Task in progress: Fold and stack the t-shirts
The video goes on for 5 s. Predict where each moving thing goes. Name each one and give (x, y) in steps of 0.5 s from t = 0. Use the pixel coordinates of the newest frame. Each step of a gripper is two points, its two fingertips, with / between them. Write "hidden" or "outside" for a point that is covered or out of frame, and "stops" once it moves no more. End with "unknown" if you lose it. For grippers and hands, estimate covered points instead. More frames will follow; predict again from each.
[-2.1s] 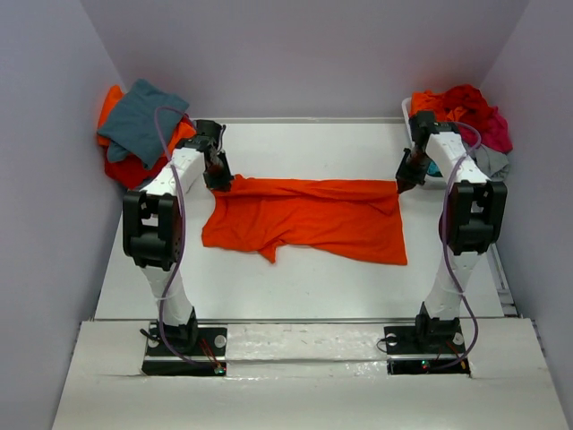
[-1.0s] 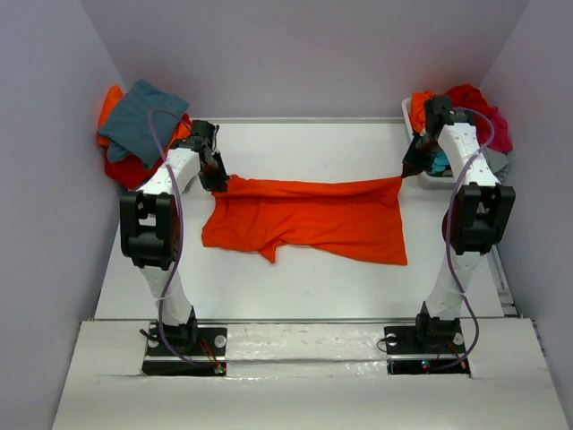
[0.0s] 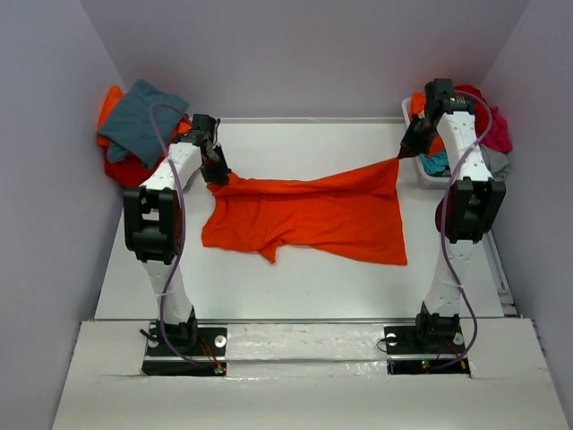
orange t-shirt: (308, 213) (306, 208) (305, 206) (306, 204) (306, 201) (304, 200) (303, 207) (303, 213) (303, 215) stops
robot's left gripper: (227, 183)/(227, 183) (228, 162)/(228, 162) (228, 151)/(228, 151) (229, 146)/(229, 146) (228, 143)/(228, 143) (222, 147)/(222, 147) (222, 173)/(222, 173) (224, 178)/(224, 178) (226, 193)/(226, 193) (222, 196)/(222, 196) (216, 199)/(216, 199)
robot's right gripper: (399, 157)/(399, 157) (398, 156)/(398, 156) (397, 154)/(397, 154) (395, 151)/(395, 151) (395, 140)/(395, 140) (396, 142)/(396, 142) (394, 173)/(394, 173) (394, 185)/(394, 185) (394, 197)/(394, 197) (397, 202)/(397, 202) (400, 202)/(400, 202)

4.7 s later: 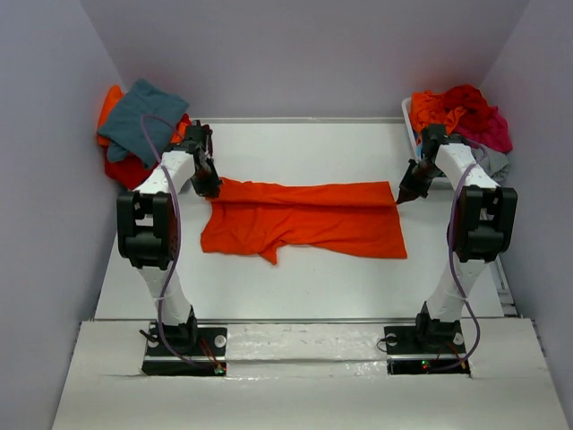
robot's left gripper: (217, 197)/(217, 197) (215, 202)/(215, 202) (215, 207)/(215, 207) (217, 214)/(218, 214) (204, 220)/(227, 210) (207, 177)/(230, 168) (212, 187)/(234, 179) (212, 188)/(234, 180) (212, 191)/(234, 183) (215, 194)/(237, 187) (218, 181)/(239, 174)
robot's right gripper: (399, 202)/(399, 202) (401, 204)/(401, 204) (400, 214)/(400, 214) (401, 214)/(401, 214) (398, 213)/(403, 216) (392, 178)/(397, 180) (378, 179)/(382, 181) (376, 178)/(379, 180) (368, 205)/(371, 206) (367, 199)/(371, 200) (366, 189)/(369, 191)

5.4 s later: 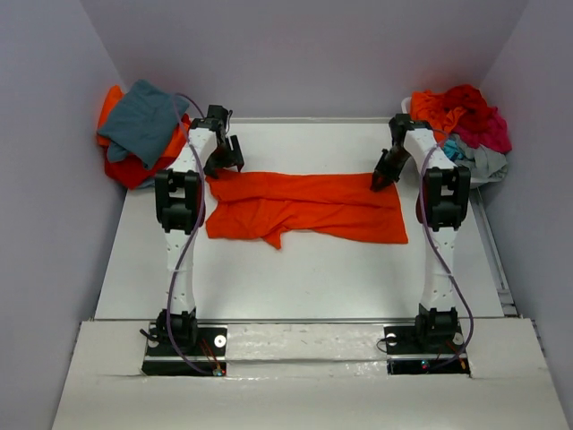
robot's left gripper: (216, 177)/(238, 171) (219, 174)/(240, 168) (221, 162)/(243, 156) (229, 164)/(251, 160) (234, 172)/(254, 169) (233, 179)/(252, 176) (226, 182)/(245, 179) (211, 184)/(231, 180) (215, 183)/(234, 179) (219, 184)/(238, 179) (214, 190)/(232, 185)
robot's right gripper: (374, 189)/(377, 191) (376, 189)/(379, 191) (377, 190)/(381, 192) (372, 183)/(376, 185) (372, 180)/(376, 182) (358, 180)/(362, 182) (333, 170)/(337, 172) (324, 178)/(328, 179) (325, 180)/(329, 181) stops

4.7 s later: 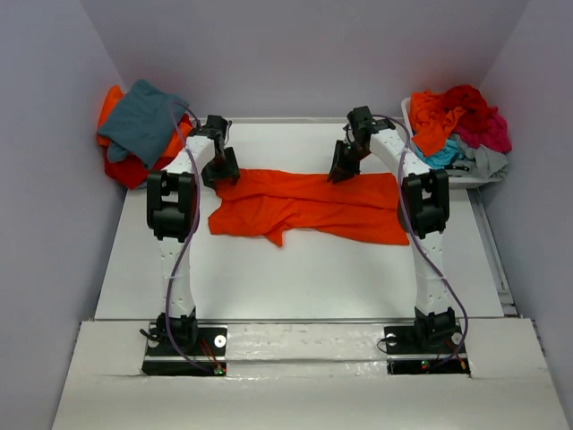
robot's left gripper: (216, 188)/(234, 183) (214, 190)/(232, 185) (215, 189)/(232, 184) (216, 187)/(230, 183) (223, 179)/(226, 179) (232, 189)/(232, 189) (237, 206)/(237, 206) (231, 217)/(248, 213) (233, 189)/(254, 184) (242, 189)/(259, 186) (248, 188)/(250, 187)

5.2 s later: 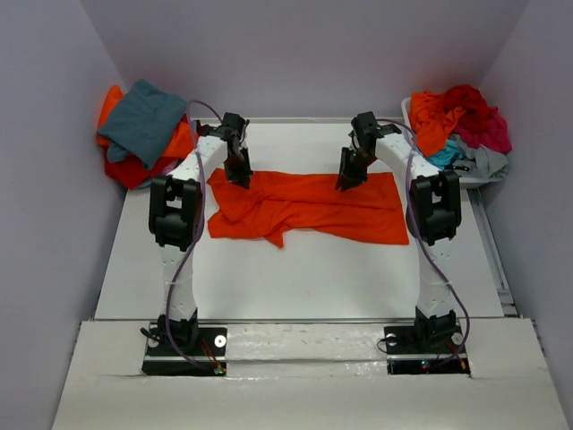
orange t-shirt: (305, 205) (305, 205) (305, 205) (305, 205) (305, 205) (305, 201) (305, 196) (305, 188) (304, 182) stops
robot's left gripper: (249, 187)/(249, 187) (257, 200)/(257, 200) (251, 223)/(273, 221) (248, 179)/(270, 176) (224, 189)/(244, 182) (226, 190)/(246, 184) (225, 182)/(245, 176) (225, 171)/(246, 162) (221, 156)/(245, 147) (236, 155)/(264, 149) (249, 215)/(276, 213)
robot's right gripper: (336, 188)/(340, 190) (336, 188)/(340, 189) (338, 190)/(342, 191) (343, 174)/(348, 175) (361, 172)/(366, 174) (367, 195)/(371, 197) (370, 185)/(374, 187) (368, 171)/(372, 173) (370, 166)/(374, 168) (380, 165)/(384, 167) (377, 198)/(382, 201)

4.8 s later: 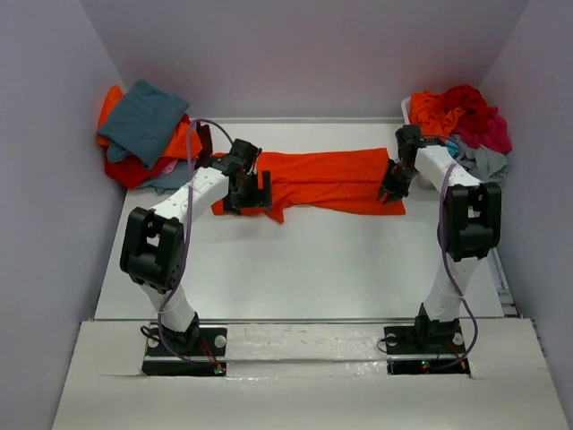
robot's left gripper: (241, 212)/(268, 209) (265, 220)/(292, 221) (269, 216)/(295, 218) (268, 217)/(291, 219) (265, 226)/(285, 228) (266, 216)/(286, 218) (273, 216)/(282, 217) (273, 216)/(280, 217) (271, 212)/(278, 213) (264, 219)/(277, 221) (268, 217)/(285, 221)

